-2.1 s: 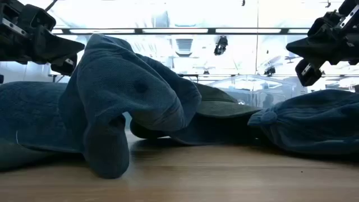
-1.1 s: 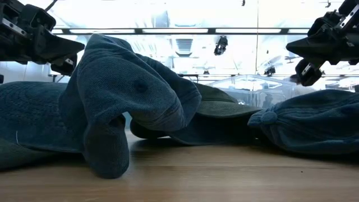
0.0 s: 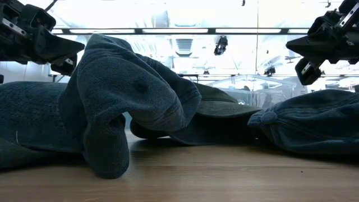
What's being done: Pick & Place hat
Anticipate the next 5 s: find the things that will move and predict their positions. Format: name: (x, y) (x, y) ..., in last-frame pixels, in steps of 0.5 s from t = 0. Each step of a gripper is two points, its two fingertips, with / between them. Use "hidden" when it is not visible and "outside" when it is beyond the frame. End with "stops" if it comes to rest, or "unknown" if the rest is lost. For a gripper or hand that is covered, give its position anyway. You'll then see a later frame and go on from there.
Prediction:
blue denim cap with top button: (317, 122) (317, 122) (317, 122) (317, 122) (317, 122) (317, 122) (317, 122) (317, 122) (316, 123) (320, 127) (323, 107)
robot's left gripper: (80, 47)/(80, 47) (81, 44)/(81, 44) (80, 43)/(80, 43) (84, 44)/(84, 44) (88, 47)/(88, 47) (88, 47)/(88, 47) (85, 44)/(85, 44) stops
robot's right gripper: (287, 45)/(287, 45) (283, 49)/(283, 49) (279, 52)/(279, 52) (281, 52)/(281, 52) (306, 40)/(305, 45) (354, 56)/outside (356, 80)/outside outside outside outside outside

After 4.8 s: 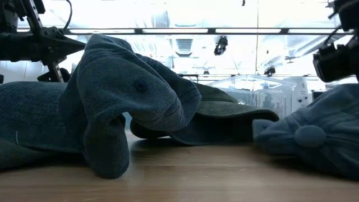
blue denim cap with top button: (325, 132) (320, 70) (264, 18) (250, 12) (247, 27) (247, 43) (257, 62) (262, 80) (259, 94) (252, 101) (250, 103)
robot's right gripper: outside outside outside outside outside (258, 13)/(258, 13) (267, 31)/(267, 31) (271, 51)/(271, 51) (259, 69)/(259, 69) (247, 79)/(247, 79) (246, 74)/(245, 75)

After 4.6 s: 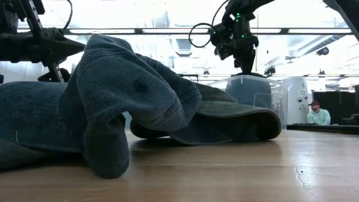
olive green cap: (209, 109) (209, 109) (209, 109) (209, 109) (209, 109) (209, 109) (205, 110) (195, 111) (194, 105) (194, 92) (194, 65)
crumpled blue denim cap: (125, 98) (125, 98) (125, 98) (125, 98) (125, 98) (125, 98) (125, 99) (125, 100) (115, 100) (98, 100) (99, 99)
blue denim cap with curved brim: (205, 126) (205, 126) (205, 126) (205, 126) (205, 126) (205, 126) (202, 126) (195, 126) (191, 126) (184, 127) (217, 125)
robot's right gripper: (247, 79)/(247, 80) (242, 70)/(242, 71) (237, 16)/(242, 25) outside/(282, 11) (263, 32)/(290, 59) (256, 88)/(280, 121) (250, 102)/(266, 129) (236, 102)/(247, 120) (234, 109)/(241, 121) (222, 69)/(222, 70) (230, 29)/(230, 30)

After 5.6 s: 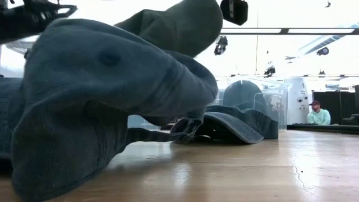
olive green cap: (168, 38) (146, 26) (152, 14) (158, 12) (156, 19) (150, 32) (128, 34) (111, 31) (111, 32) (110, 31) (109, 30)
robot's left gripper: (81, 2)/(81, 2) (80, 0)/outside (77, 6)/(77, 6) (78, 13)/(78, 13) (86, 5)/(85, 3) (100, 1)/outside (115, 8)/outside outside outside outside outside

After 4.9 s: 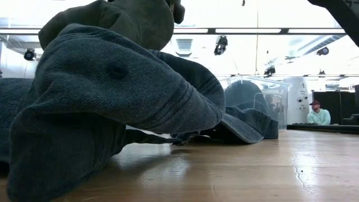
olive green cap: (109, 30) (109, 30) (116, 29) (112, 28) (115, 35) (117, 43) hidden hidden hidden hidden hidden
robot's left gripper: outside outside outside outside outside (119, 10)/(120, 10) (111, 35)/(111, 35) (108, 44)/(109, 43) (110, 37)/(110, 37) (115, 31)/(115, 31) (116, 48)/(116, 48)

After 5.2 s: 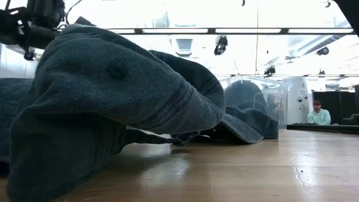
robot's left gripper: (116, 49)/(116, 49) (110, 65)/(110, 65) (108, 64)/(109, 63) (106, 58)/(110, 54) (107, 35)/(111, 29) (80, 1)/outside (76, 20)/(77, 9) (47, 16)/(50, 4) outside outside outside

